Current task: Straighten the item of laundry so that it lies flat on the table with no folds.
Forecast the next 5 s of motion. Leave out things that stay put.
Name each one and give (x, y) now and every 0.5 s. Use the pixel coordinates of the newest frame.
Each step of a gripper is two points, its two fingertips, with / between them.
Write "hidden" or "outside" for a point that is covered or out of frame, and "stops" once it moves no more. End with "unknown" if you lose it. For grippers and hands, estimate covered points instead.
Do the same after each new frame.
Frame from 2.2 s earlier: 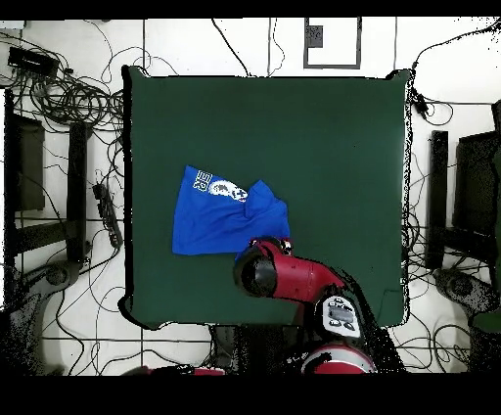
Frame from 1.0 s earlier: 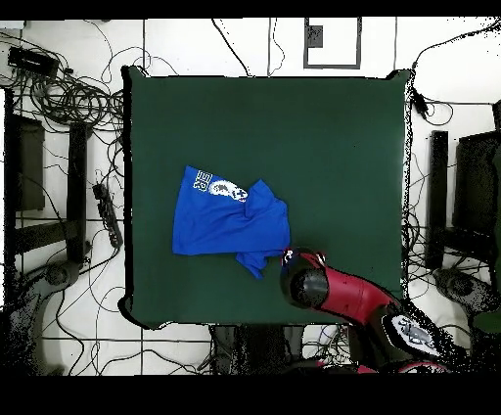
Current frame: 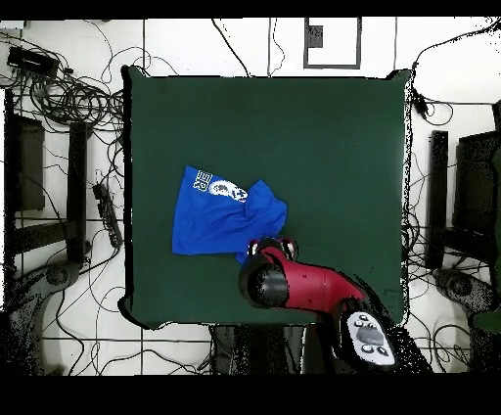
gripper: (267, 238)/(282, 238) (265, 233)/(281, 233) (263, 236)/(278, 235) (257, 236)/(271, 236) (257, 237)/(271, 237) (263, 238)/(277, 238) (281, 242)/(296, 244) (288, 246)/(303, 248) (289, 245)/(303, 249) (283, 244)/(297, 248) (265, 242)/(280, 244)

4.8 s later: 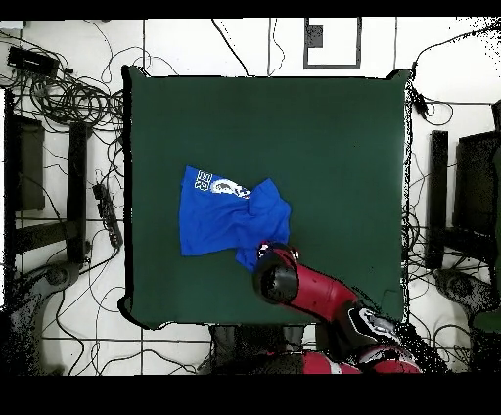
blue printed T-shirt: (233, 220) (233, 220) (233, 220) (233, 220) (233, 220) (233, 220) (236, 220) (236, 220) (236, 220) (239, 221) (263, 225)
gripper: (271, 243)/(285, 246) (256, 239)/(269, 240) (253, 241)/(253, 241) (254, 241)/(254, 241) (248, 244)/(263, 245) (250, 243)/(265, 244) (268, 241)/(282, 244) (269, 241)/(273, 241) (270, 241)/(270, 241) (277, 247)/(277, 247) (296, 241)/(296, 241)

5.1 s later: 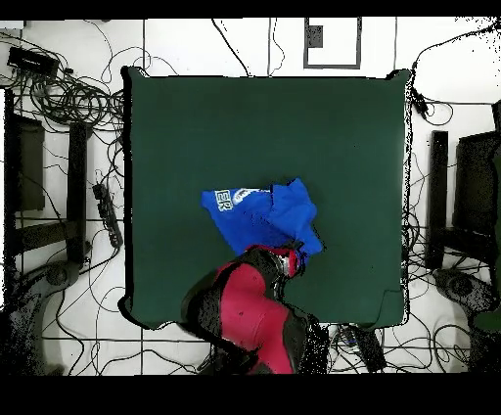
blue printed T-shirt: (266, 226) (309, 223) (336, 219) (326, 212) (314, 219) (291, 224) (277, 222) (269, 219) (250, 219) (222, 230) (196, 246)
gripper: (297, 241)/(297, 241) (320, 240)/(320, 240) (340, 238)/(340, 238) (322, 231)/(322, 231) (295, 242)/(295, 242) (259, 244)/(259, 244) (236, 240)/(236, 240) (222, 228)/(222, 228) (201, 219)/(201, 219) (166, 256)/(166, 256) (155, 274)/(155, 274)

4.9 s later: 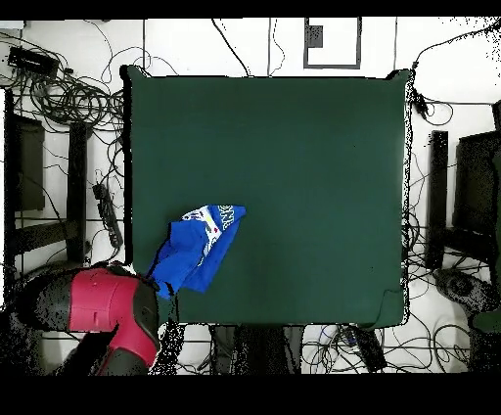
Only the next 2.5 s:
gripper: (150, 277)/(150, 277) (183, 254)/(186, 257) (208, 240)/(220, 254) (215, 245)/(227, 260) (223, 228)/(235, 244) (214, 205)/(226, 222)

